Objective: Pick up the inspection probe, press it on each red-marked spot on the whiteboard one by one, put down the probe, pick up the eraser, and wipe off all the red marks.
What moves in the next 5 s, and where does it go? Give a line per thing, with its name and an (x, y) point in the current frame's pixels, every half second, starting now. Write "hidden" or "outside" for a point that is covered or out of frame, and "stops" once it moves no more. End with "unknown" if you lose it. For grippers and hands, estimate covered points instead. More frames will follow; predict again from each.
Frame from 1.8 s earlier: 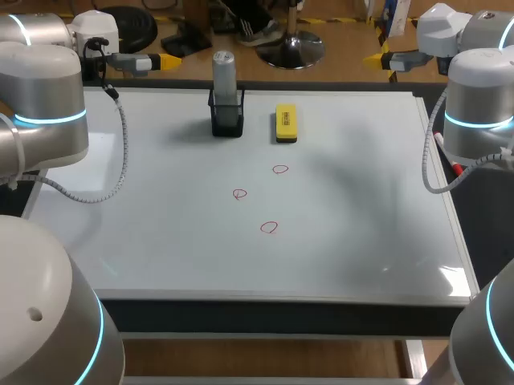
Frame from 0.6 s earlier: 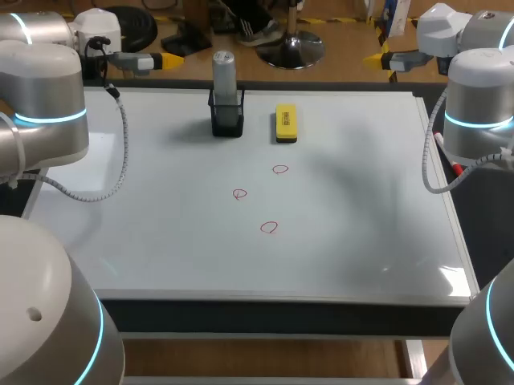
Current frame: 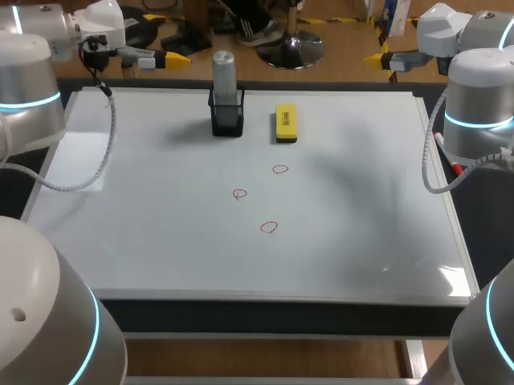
gray inspection probe: (226, 91) (226, 91) (226, 91) (226, 91) (226, 91) (226, 91) (225, 92) (225, 83) (224, 61) (213, 42) (192, 34)
robot's left gripper: (176, 38) (191, 50) (210, 58) (224, 65) (233, 65) (236, 69) (236, 73) (233, 65) (235, 40) (230, 14) (203, 6)

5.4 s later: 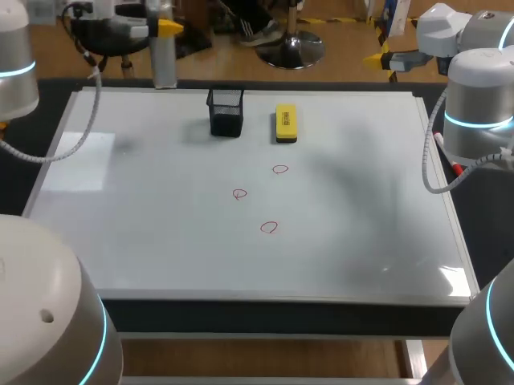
gray inspection probe: (162, 43) (133, 62) (120, 79) (119, 83) stops
robot's left gripper: (172, 16) (140, 33) (125, 54) stops
robot's right gripper: (389, 42) (389, 42) (389, 42) (389, 42) (376, 49) (361, 53) (344, 52) (333, 59) (333, 57) (321, 69) (296, 96)

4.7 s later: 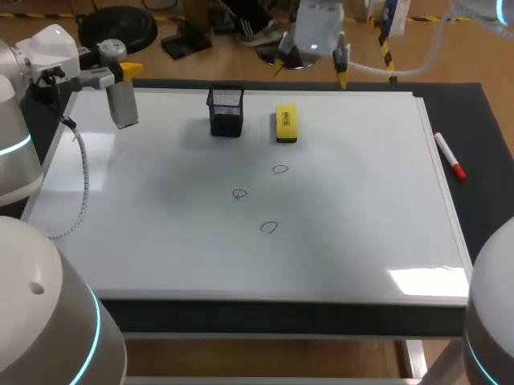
gray inspection probe: (119, 83) (119, 83) (119, 83) (119, 83) (119, 83) (119, 83) (119, 83) (119, 83) (119, 83) (120, 85) (131, 95)
yellow whiteboard eraser: (286, 123) (286, 123) (286, 123) (286, 123) (286, 123) (297, 118) (334, 109) (370, 126) (391, 141) stops
robot's left gripper: (125, 57) (125, 57) (125, 57) (125, 57) (125, 57) (125, 57) (125, 57) (125, 57) (125, 57) (125, 57) (134, 66)
robot's right gripper: (309, 81) (292, 103) (290, 117) (290, 124) (288, 124) (295, 121) (334, 108) (374, 128) (391, 144) stops

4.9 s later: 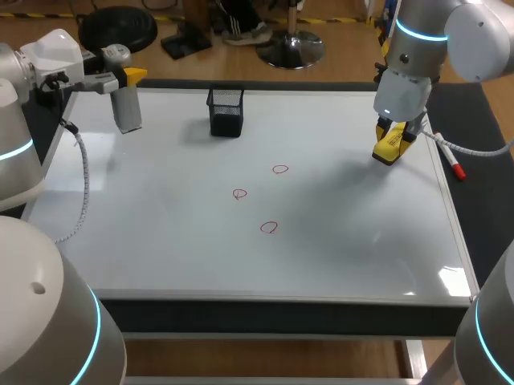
gray inspection probe: (123, 89) (165, 120) (203, 144) (227, 154) (236, 157) (237, 161) (238, 161) (238, 161) (228, 158) (194, 159) (154, 165)
robot's left gripper: (129, 62) (168, 96) (218, 125) (240, 131) (248, 133) (249, 138) (249, 139) (251, 139) (240, 135) (203, 132) (159, 138)

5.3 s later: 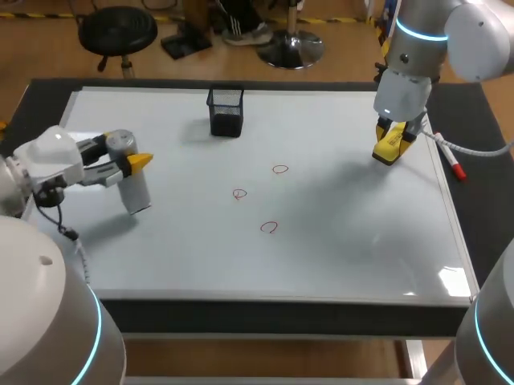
gray inspection probe: (129, 172) (107, 181) stops
yellow whiteboard eraser: (394, 143) (394, 143) (392, 143) (357, 153) (304, 167) (259, 178) (232, 183) (230, 184) (232, 184) (248, 177) (272, 166)
robot's left gripper: (132, 145) (109, 154) stops
robot's right gripper: (392, 145) (392, 145) (392, 145) (366, 150) (304, 170) (257, 181) (231, 186) (224, 187) (228, 188) (249, 188) (255, 183)

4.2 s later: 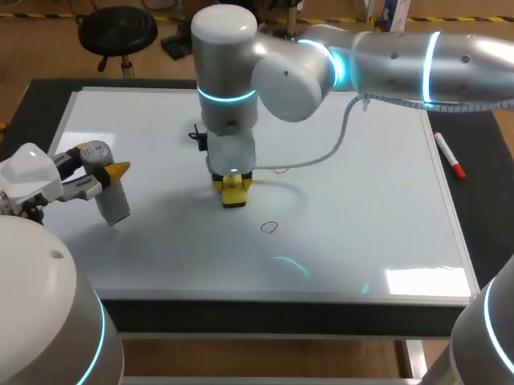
gray inspection probe: (106, 182) (106, 182) (106, 182) (106, 182) (106, 182) (106, 182) (106, 182) (115, 175) (150, 157) (202, 140) (246, 134)
yellow whiteboard eraser: (232, 184) (256, 174) (280, 163) (304, 152) (358, 156) (398, 167) (413, 173) stops
robot's left gripper: (108, 154) (108, 154) (108, 154) (108, 154) (108, 154) (108, 154) (108, 154) (109, 153) (152, 128) (211, 115) (261, 112)
robot's right gripper: (233, 188) (254, 188) (258, 174) (305, 155) (359, 157) (404, 172) (412, 177) stops

